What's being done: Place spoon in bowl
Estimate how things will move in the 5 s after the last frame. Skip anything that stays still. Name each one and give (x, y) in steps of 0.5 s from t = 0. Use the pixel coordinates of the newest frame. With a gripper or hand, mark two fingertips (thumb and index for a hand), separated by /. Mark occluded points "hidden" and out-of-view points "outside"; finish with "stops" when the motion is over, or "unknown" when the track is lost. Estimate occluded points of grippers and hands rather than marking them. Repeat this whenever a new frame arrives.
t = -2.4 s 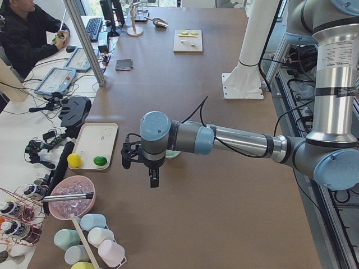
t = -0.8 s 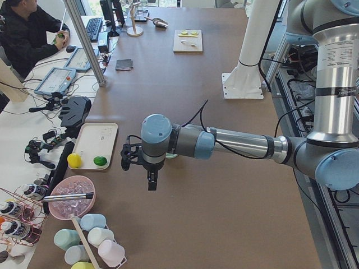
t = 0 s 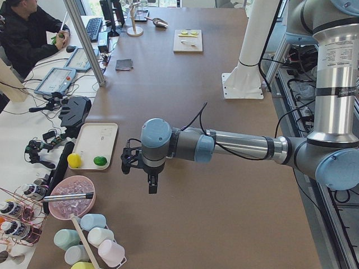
light green bowl: hidden (169, 149) hidden hidden hidden (168, 145) (163, 132) (157, 119) (151, 101) (150, 87) (157, 86)
hand on the left: (58, 36)/(63, 36) (58, 35)/(63, 36) (58, 35)/(63, 36) (58, 35)/(63, 36) (58, 36)/(63, 37) (56, 34)/(61, 34) (49, 23)/(52, 22) (41, 13)/(43, 10) (37, 8)/(37, 4) (39, 12)/(40, 9) (50, 21)/(53, 20)
robot's left gripper: (152, 189)/(152, 168) (147, 185)/(148, 164) (138, 181)/(143, 161) (143, 166)/(146, 148) (154, 162)/(156, 146) (161, 162)/(164, 147) (169, 155)/(170, 147) (162, 143)/(162, 143) (145, 112)/(145, 111) (153, 87)/(153, 87) (163, 84)/(163, 84)
robot's right gripper: (179, 6)/(179, 3) (176, 5)/(176, 1) (172, 4)/(172, 0) (172, 5)/(172, 1) (171, 8)/(171, 4) (169, 7)/(169, 4) (167, 7)/(167, 4) stops

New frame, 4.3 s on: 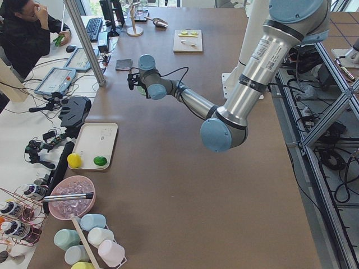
light green bowl: (147, 88) (154, 87) (161, 85) (164, 85) stops
hand on the left: (35, 8)/(35, 4) (46, 17)/(48, 15) (56, 26)/(61, 26) (61, 31)/(67, 32) stops
robot's left gripper: (148, 96)/(148, 96) (160, 82)/(160, 82) (164, 88)/(164, 87) (165, 86)/(165, 84) (152, 82)/(153, 71) (141, 88)/(144, 76) stops
robot's right gripper: (166, 7)/(167, 4) (166, 7)/(167, 4) (165, 6)/(165, 3) (164, 7)/(165, 4) (164, 14)/(166, 12) (174, 25)/(177, 21) (180, 32)/(184, 28) (182, 40)/(186, 35) (181, 44)/(185, 39) stops

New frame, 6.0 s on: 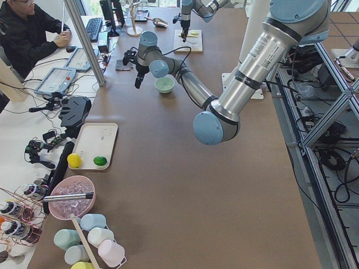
white spoon: (190, 42) (183, 39) (172, 45) (159, 61) (158, 75) (159, 81) (159, 82) stops
robot's left gripper: (138, 88)/(143, 77) (134, 92)/(140, 81) (126, 110)/(132, 98) (122, 126)/(127, 113) (121, 137)/(125, 122) (120, 141)/(124, 126) (119, 140)/(123, 126) (117, 140)/(122, 126) (120, 149)/(124, 135) (126, 156)/(131, 141) (131, 171)/(137, 154)
robot's right gripper: (183, 41)/(184, 40) (172, 40)/(173, 39) (157, 48)/(157, 47) (145, 63)/(146, 61) (147, 73)/(148, 72) (151, 78)/(151, 77) (152, 77)/(153, 74) (149, 61)/(151, 55) (156, 40)/(157, 35) (163, 25)/(162, 19) (172, 6)/(170, 1)

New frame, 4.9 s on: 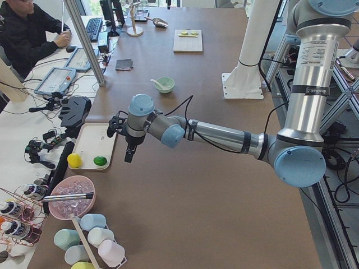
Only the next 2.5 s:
robot's left gripper: (128, 161)/(134, 145) (136, 199)/(140, 178) (134, 195)/(138, 174) (135, 188)/(139, 167) stops
robot's right gripper: (169, 10)/(168, 4) (177, 5)/(175, 1) stops

